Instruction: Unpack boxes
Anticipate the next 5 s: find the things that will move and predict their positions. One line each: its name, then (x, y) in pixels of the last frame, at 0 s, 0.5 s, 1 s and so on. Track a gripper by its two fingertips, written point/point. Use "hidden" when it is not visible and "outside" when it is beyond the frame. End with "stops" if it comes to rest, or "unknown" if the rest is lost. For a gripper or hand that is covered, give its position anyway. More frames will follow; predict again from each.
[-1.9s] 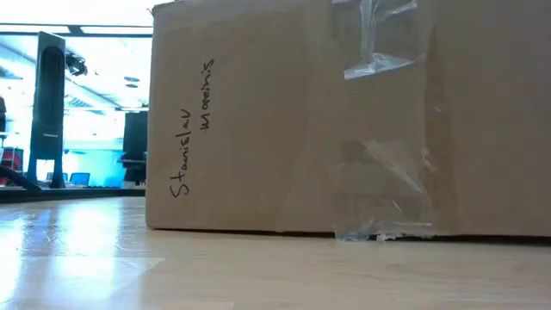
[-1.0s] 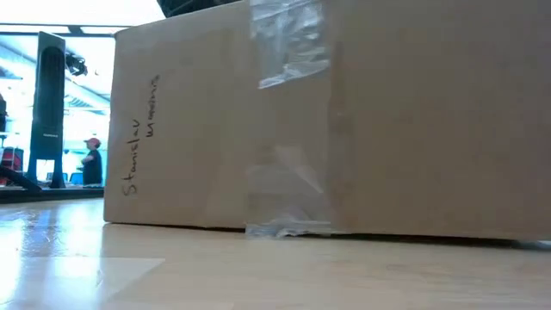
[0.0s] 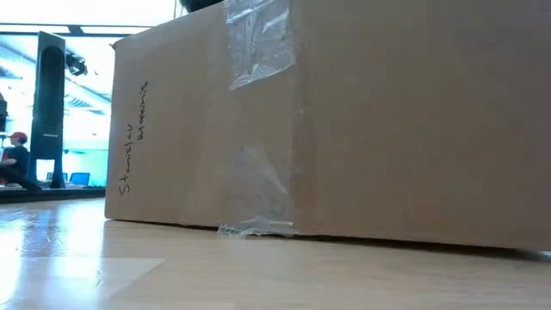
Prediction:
brown cardboard box: (326, 115) (325, 115) (325, 115) (330, 115) (344, 115) (356, 115) (350, 115) (316, 115) (258, 115) (208, 114) (198, 113)
left gripper: (228, 34)/(220, 39) (230, 28)/(221, 32) (218, 38)/(209, 43) (211, 45)/(202, 50) outside outside (244, 26)/(235, 33) (237, 26)/(228, 33) outside outside outside
right gripper: outside outside outside outside outside outside outside outside (379, 0)/(383, 13) (366, 1)/(372, 14) (367, 12)/(377, 31)

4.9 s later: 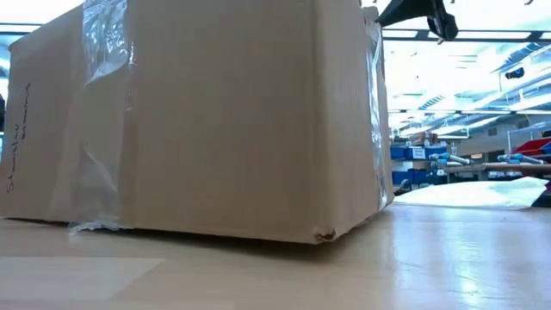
brown cardboard box: (196, 113) (202, 115) (201, 116) (181, 112) (129, 108) (129, 108) (129, 108) (129, 108) (155, 113) (172, 113) (179, 113)
right gripper: (365, 7)/(375, 26) (375, 34)/(385, 52) (379, 79)/(388, 92) (382, 130)/(390, 140) (369, 83)/(377, 99) (368, 26)/(374, 47) outside (258, 4)/(263, 22) outside outside outside

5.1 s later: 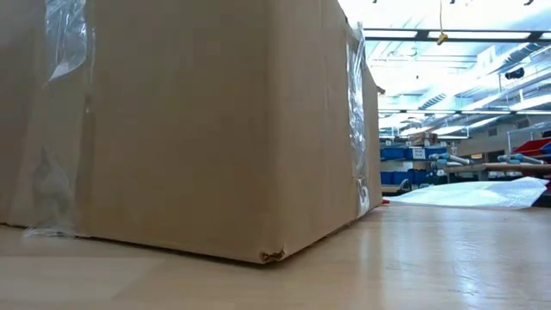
brown cardboard box: (179, 114) (179, 115) (145, 116) (136, 117) (141, 120) (138, 124) (137, 123) (135, 121) (184, 120) (265, 118) (259, 120)
right gripper: outside outside outside outside outside (268, 51)/(274, 62) (270, 43)/(277, 53) (256, 38)/(262, 48) outside outside outside

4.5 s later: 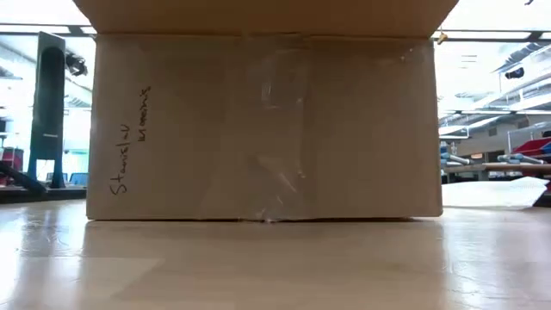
brown cardboard box: (265, 118) (259, 120) (253, 122) (248, 123) (248, 124) (248, 125) (248, 125) (248, 125) (243, 121) (218, 116) (179, 112)
left gripper: outside outside outside (160, 88)/(155, 96) (159, 48)/(154, 53) (152, 24)/(148, 34) (144, 43)/(142, 61) (146, 87)/(142, 104) (143, 112)/(136, 126) outside outside
right gripper: outside outside outside (257, 55)/(266, 59) (253, 50)/(261, 55) (255, 46)/(263, 50) (261, 45)/(269, 49) (246, 51)/(255, 56) (223, 50)/(232, 56) (211, 36)/(220, 42) (202, 26)/(211, 33)

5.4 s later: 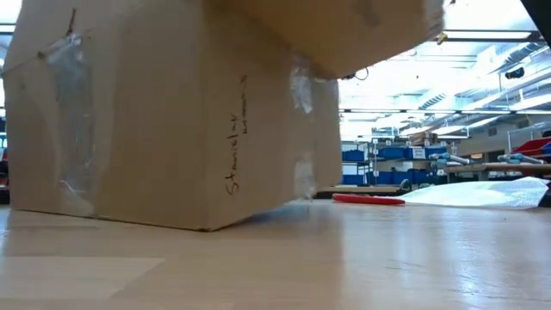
brown cardboard box: (181, 100) (188, 110) (207, 110) (217, 109) (223, 108) (226, 110) (233, 112) (252, 113) (251, 109) (189, 102) (153, 99)

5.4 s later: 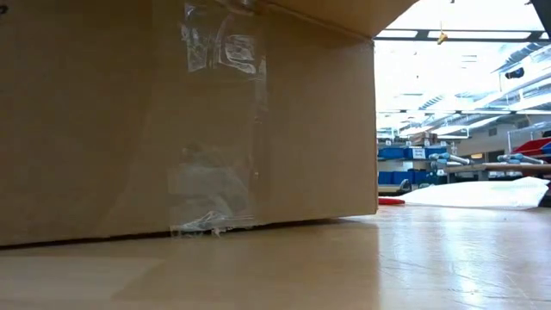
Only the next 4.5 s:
brown cardboard box: (153, 99) (167, 102) (167, 102) (167, 102) (165, 101) (157, 101) (156, 100) (159, 100) (169, 101) (179, 102)
right gripper: outside outside outside outside outside (363, 70)/(370, 75) (370, 77)/(377, 82) (374, 83)/(381, 87) stops

